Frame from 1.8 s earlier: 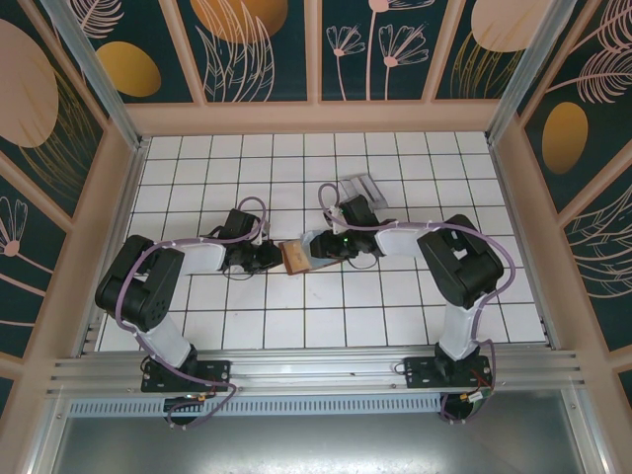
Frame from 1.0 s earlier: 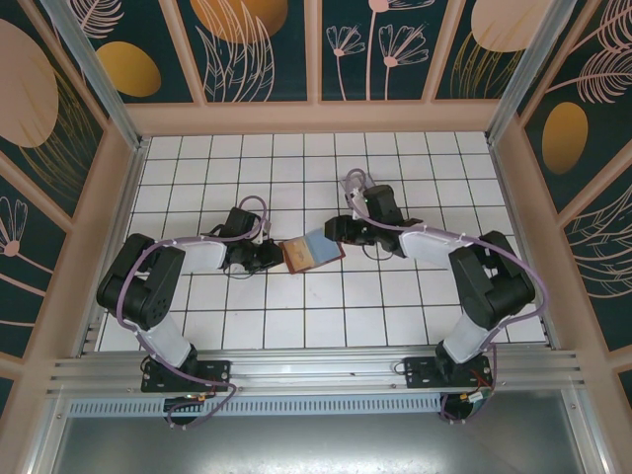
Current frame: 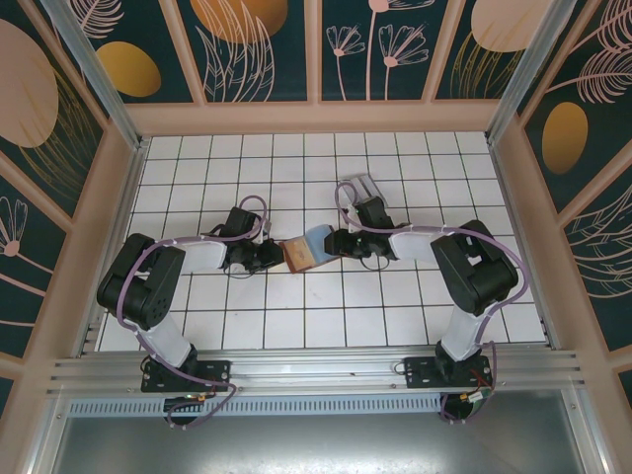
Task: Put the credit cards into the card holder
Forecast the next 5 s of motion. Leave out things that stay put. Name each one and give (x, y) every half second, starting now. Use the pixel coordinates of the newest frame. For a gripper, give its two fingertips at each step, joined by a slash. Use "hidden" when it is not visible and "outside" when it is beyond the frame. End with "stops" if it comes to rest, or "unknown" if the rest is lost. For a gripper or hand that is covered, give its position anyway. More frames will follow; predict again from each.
brown card holder with clear sleeves: (312, 250) (312, 250) (312, 250) (313, 250) (316, 249) (319, 249) (323, 248) stops
robot's left gripper: (280, 260)/(283, 259) (280, 260)/(283, 259) (280, 260)/(283, 258) (280, 259)/(285, 258) (281, 259)/(286, 257) (281, 259)/(287, 257) (281, 259)/(287, 256) (278, 255)/(287, 251) (267, 242)/(282, 237) stops
robot's right gripper: (326, 247)/(336, 249) (311, 253)/(315, 254) (304, 248)/(308, 249) (313, 248)/(321, 250) (319, 243)/(331, 247) (331, 234)/(345, 238) (311, 246)/(317, 247) (338, 205)/(348, 206) (353, 177)/(380, 171) (358, 190)/(389, 180) (367, 187)/(395, 176)

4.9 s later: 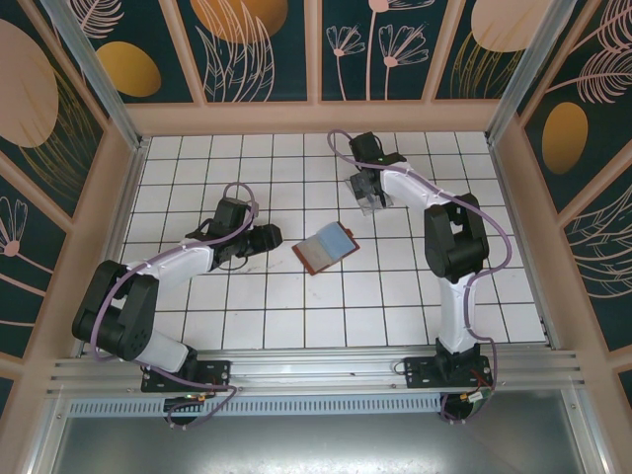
clear plastic card stand: (369, 193) (374, 191) (378, 190) (380, 188) (385, 188) stops
blue patterned credit card: hidden hidden hidden hidden (365, 189) (349, 217) (333, 246) (325, 250) (322, 249) (317, 250) (308, 257)
blue credit card with dark stripe: (375, 190) (379, 188) (382, 188) (384, 186) (389, 184) stops
robot's left gripper: (263, 242)/(279, 237) (265, 243)/(281, 238) (269, 242)/(284, 238) (272, 243)/(287, 238) (272, 251)/(287, 247) (281, 260)/(292, 256) (288, 264)/(296, 262) (287, 256)/(290, 255) stops
robot's right gripper: (366, 187)/(396, 176) (372, 185)/(392, 177) (377, 182)/(386, 178) (381, 180)/(381, 180) (367, 176)/(367, 176) (337, 225)/(337, 225) (337, 241)/(337, 241) (331, 246)/(331, 246) (329, 244)/(329, 244) (322, 246)/(322, 246) (313, 250)/(315, 251)

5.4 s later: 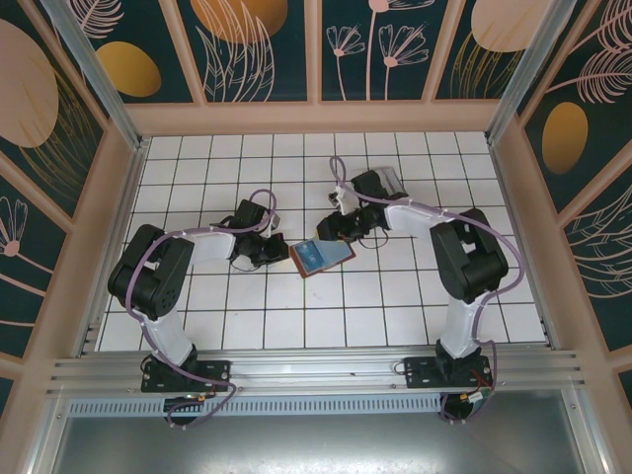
robot's right gripper: (317, 237)/(326, 238) (330, 244)/(343, 244) (330, 249)/(343, 249) (319, 253)/(329, 253) (322, 239)/(327, 240) (335, 248)/(344, 248) (334, 252)/(343, 252) (315, 256)/(316, 256) (328, 242)/(336, 242) (337, 258)/(345, 258) (325, 258)/(334, 259)

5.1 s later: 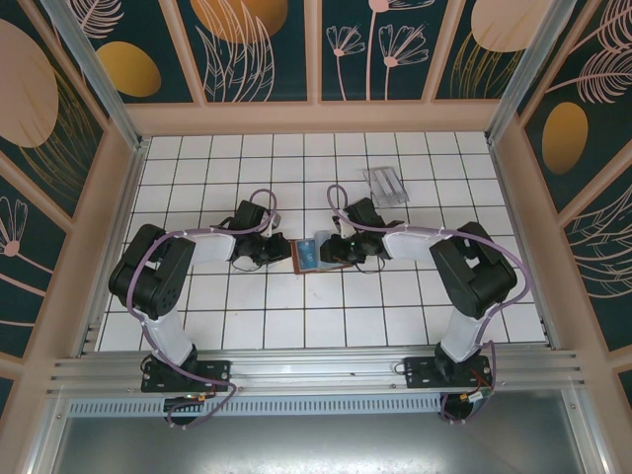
robot's left gripper: (289, 254)/(291, 253) (289, 254)/(292, 253) (276, 237)/(285, 232) (282, 223)/(290, 219) (292, 223)/(300, 219) (282, 234)/(292, 230) (279, 237)/(289, 233) (279, 238)/(289, 234) (280, 239)/(289, 236) (256, 228)/(267, 221) (226, 227)/(252, 213)
robot's right gripper: (321, 257)/(328, 258) (307, 251)/(312, 253) (297, 253)/(302, 255) (282, 254)/(287, 255) (324, 212)/(337, 213) (333, 253)/(344, 255) (329, 255)/(337, 257) (326, 254)/(330, 255) (318, 254)/(325, 255) (291, 241)/(300, 243) (313, 196)/(340, 198)

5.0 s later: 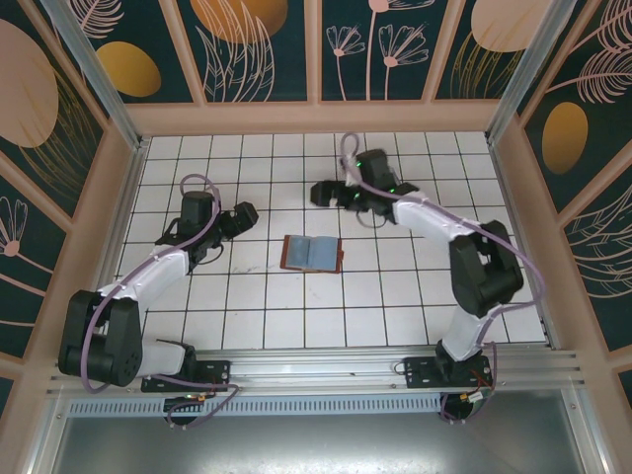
blue credit card with dark stripe: hidden hidden hidden hidden hidden hidden hidden hidden (376, 189) (372, 192) (362, 200)
robot's left gripper: (226, 227)/(252, 213) (214, 224)/(243, 211) (215, 227)/(243, 213) (220, 227)/(247, 213) (223, 225)/(250, 212) (228, 227)/(254, 213) (231, 232)/(256, 217) (233, 234)/(257, 219) (240, 239)/(262, 224) (245, 239)/(266, 225) (256, 235)/(278, 226)
robot's right gripper: (312, 197)/(338, 200) (362, 173)/(394, 170) (380, 183)/(407, 180) (384, 185)/(410, 181) (390, 183)/(409, 177) (396, 181)/(404, 178) (396, 183)/(398, 182) (394, 182)/(395, 182) (387, 183)/(388, 183) (383, 179)/(384, 179) (378, 188)/(378, 188)

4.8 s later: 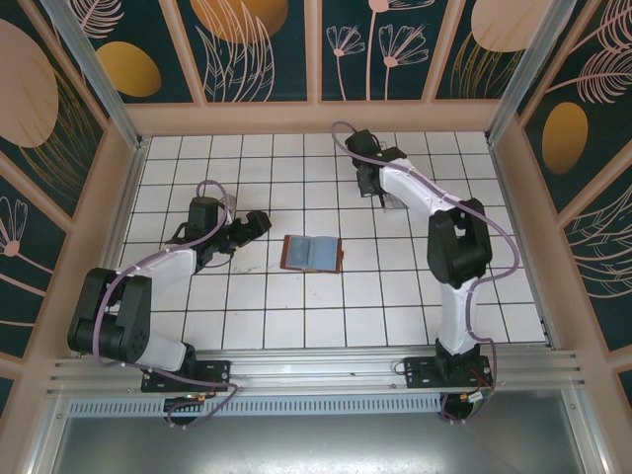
blue credit card with dark stripe: (370, 194) (349, 210) (325, 243) (318, 253) (313, 255) (311, 254) (306, 253) (300, 254) (297, 254) (297, 253) (291, 255)
robot's left gripper: (248, 236)/(269, 223) (263, 235)/(285, 230) (268, 250)/(286, 244) (273, 253)/(284, 249) (274, 254)/(279, 252) (274, 253)/(278, 252) (275, 251)/(276, 251) (276, 250)/(276, 250) (277, 248)/(277, 248) stops
robot's right gripper: (383, 184)/(383, 184) (354, 212)/(355, 212) (331, 243)/(331, 244) (325, 255)/(325, 255) (321, 254)/(321, 254) (318, 254)/(318, 254) (314, 251)/(314, 251) (307, 253)/(307, 253) (304, 252)/(309, 253) (311, 254)/(311, 254) (300, 260)/(300, 260)

